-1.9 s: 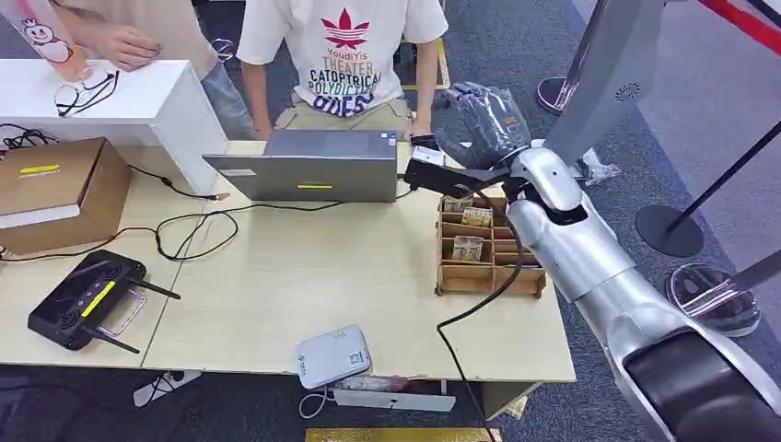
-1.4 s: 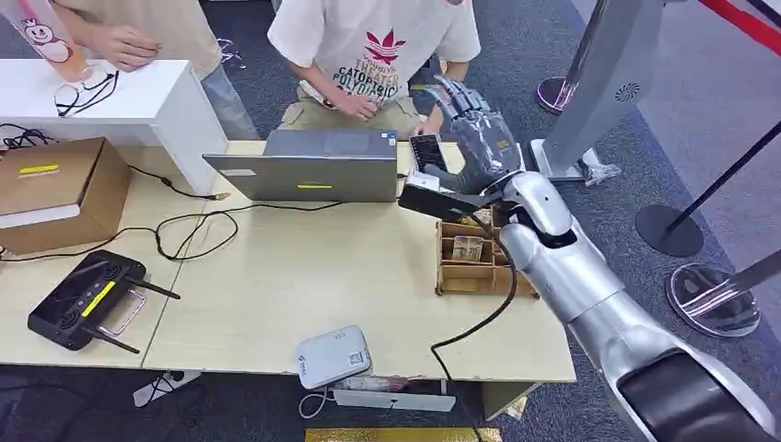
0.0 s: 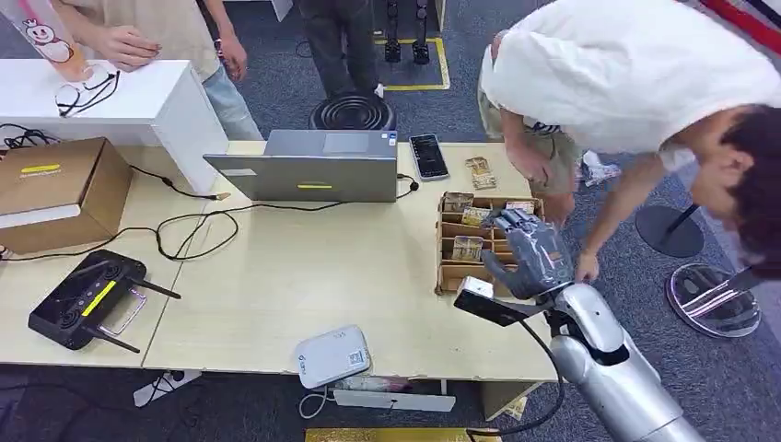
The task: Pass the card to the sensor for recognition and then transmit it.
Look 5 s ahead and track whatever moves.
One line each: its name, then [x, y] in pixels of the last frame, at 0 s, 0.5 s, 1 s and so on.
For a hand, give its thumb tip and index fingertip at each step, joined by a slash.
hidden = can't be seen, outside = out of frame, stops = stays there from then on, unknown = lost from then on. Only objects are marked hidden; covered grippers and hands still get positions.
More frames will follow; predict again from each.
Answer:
yellow printed card: hidden hidden hidden [566, 144] [533, 148] [541, 199] [559, 175] [576, 164] [564, 187] hidden [510, 239]
yellow printed card: hidden hidden hidden hidden hidden hidden hidden [522, 264] [518, 258] [519, 234] hidden
right robot hand: [486, 253]/[487, 221] [492, 276]/[491, 252] [498, 278]/[498, 252] [501, 281]/[500, 258] [503, 278]/[502, 255] [506, 268]/[506, 249] [509, 265]/[509, 255] [509, 264]/[509, 254] [503, 255]/[504, 245] [501, 230]/[500, 220] [502, 189]/[501, 178]
right hand of person in white shirt: [577, 274]/[581, 286] outside [574, 244]/[576, 254] [579, 130]/[586, 136] [539, 127]/[546, 136] [546, 175]/[552, 185] [562, 155]/[571, 161] [578, 147]/[588, 152] [574, 172]/[584, 178] [559, 195]/[569, 207] [537, 222]/[536, 235]
left hand of person in white shirt: [548, 165]/[543, 182] [543, 168]/[538, 186] [550, 163]/[545, 181] [507, 131]/[503, 147] [432, 71]/[428, 85] [410, 50]/[405, 62] [410, 39]/[405, 51] [411, 35]/[407, 47] [408, 45]/[403, 58] stops

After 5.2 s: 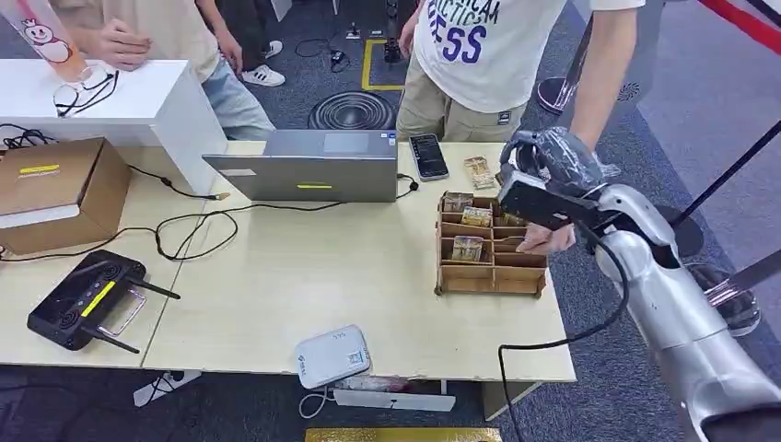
yellow printed card: hidden [456, 333] [449, 350] [500, 354] [545, 354] [540, 292] hidden hidden hidden hidden hidden
right robot hand: [503, 171]/[502, 159] [471, 125]/[469, 114] [451, 120]/[447, 110] [447, 139]/[441, 119] [445, 151]/[441, 100] [432, 175]/[435, 96] [427, 200]/[434, 110] [428, 221]/[438, 131] [430, 243]/[442, 153] [431, 253]/[447, 166] [442, 267]/[460, 184]
right hand of person in white shirt: [527, 237]/[517, 249] [545, 208]/[550, 226] [535, 256]/[538, 271] [523, 317]/[529, 334] [535, 346]/[561, 368] [546, 285]/[561, 301] [549, 253]/[555, 267] [548, 252]/[555, 268] [547, 250]/[555, 269] [549, 144]/[555, 154] [454, 115]/[461, 123]
left hand of person in white shirt: [411, 44]/[405, 56] [412, 44]/[408, 57] [409, 34]/[404, 46] [414, 28]/[409, 40] [413, 31]/[408, 43] [412, 39]/[406, 53] [411, 43]/[405, 56] [410, 43]/[404, 56] [409, 44]/[404, 56] [394, 43]/[388, 56] [322, 76]/[318, 88]
right hand of person in beige shirt: [228, 59]/[238, 71] [244, 59]/[254, 71] [261, 67]/[270, 82] [252, 62]/[261, 75] [250, 67]/[260, 80] [246, 75]/[257, 89] [244, 76]/[256, 89] [244, 71]/[257, 84] [244, 67]/[257, 79] stops

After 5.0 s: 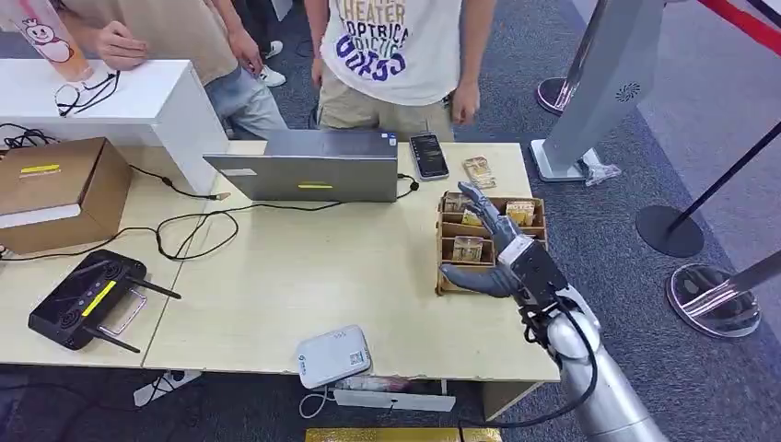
right robot hand: [442, 267]/[460, 184] [449, 283]/[471, 201] [442, 298]/[466, 219] [450, 302]/[453, 241] [466, 317]/[442, 245] [476, 319]/[453, 248] [486, 321]/[464, 252] [476, 304]/[489, 249] [470, 309]/[508, 246] [475, 307]/[525, 243] [474, 311]/[522, 240]
right hand of person in white shirt: [454, 115]/[461, 123] [388, 107]/[397, 121] [389, 117]/[397, 127] [379, 116]/[388, 126] [377, 117]/[383, 127] [387, 120]/[396, 129] [398, 122]/[409, 132] [396, 119]/[407, 130] stops
left hand of person in white shirt: [322, 76]/[318, 88] [301, 118]/[298, 129] [305, 125]/[301, 134] [304, 116]/[301, 127] [310, 121]/[304, 131] [317, 108]/[314, 118] [325, 95]/[325, 105] [311, 124]/[307, 138] stops
left hand of person in beige shirt: [143, 43]/[146, 54] [143, 43]/[146, 54] [144, 44]/[148, 54] [145, 44]/[149, 55] [190, 38]/[193, 53] [195, 53]/[196, 69] [200, 68]/[199, 85] stops
right hand of person in beige shirt: [243, 63]/[256, 74] [242, 71]/[253, 83] [237, 74]/[245, 88] [243, 71]/[251, 83] outside outside outside outside outside outside outside

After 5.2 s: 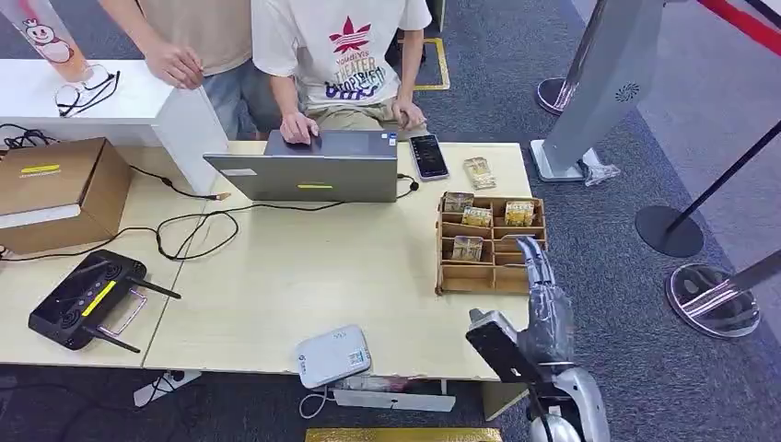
right robot hand: [473, 313]/[521, 239] [479, 306]/[518, 235] [494, 298]/[523, 232] [504, 297]/[517, 239] [503, 295]/[519, 249] [499, 283]/[505, 245] [503, 278]/[513, 245] [506, 273]/[521, 244] [508, 269]/[521, 247] [509, 266]/[516, 250] [506, 258]/[509, 245]
right hand of person in white shirt: [395, 115]/[406, 126] [395, 113]/[407, 124] [396, 98]/[409, 107] [384, 74]/[398, 84] [369, 48]/[378, 56] [371, 63]/[378, 74] [366, 73]/[373, 84] [361, 82]/[367, 94] [358, 87]/[364, 99] stops
left hand of person in white shirt: [316, 127]/[309, 143] [307, 120]/[302, 137] [272, 135]/[264, 147] [262, 139]/[254, 150] stops

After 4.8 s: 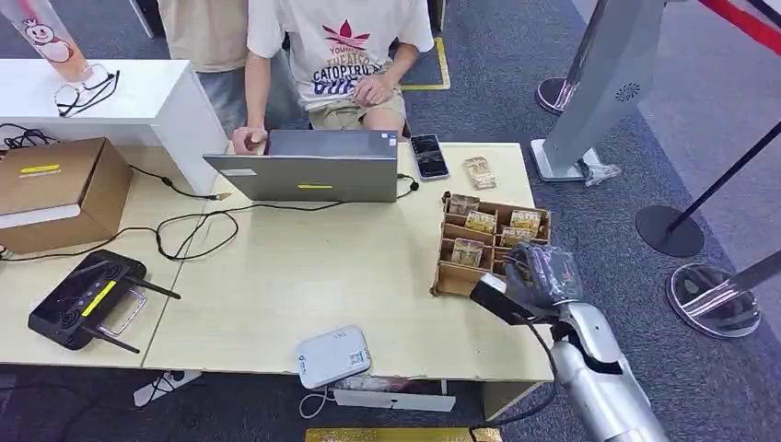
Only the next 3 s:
yellow printed card: [519, 267] [514, 254] [504, 243] [494, 177] [461, 100] [432, 78] [402, 56]
right robot hand: [509, 264]/[512, 253] [504, 249]/[506, 236] [508, 238]/[508, 225] [493, 173]/[494, 158] [461, 100]/[461, 83] [446, 110]/[443, 72] [430, 120]/[425, 61]
right hand of person in white shirt: [355, 90]/[361, 103] [358, 89]/[364, 102] [364, 87]/[371, 100] [402, 79]/[399, 96] [443, 104]/[434, 137] [426, 78]/[421, 101] [410, 52]/[407, 66]

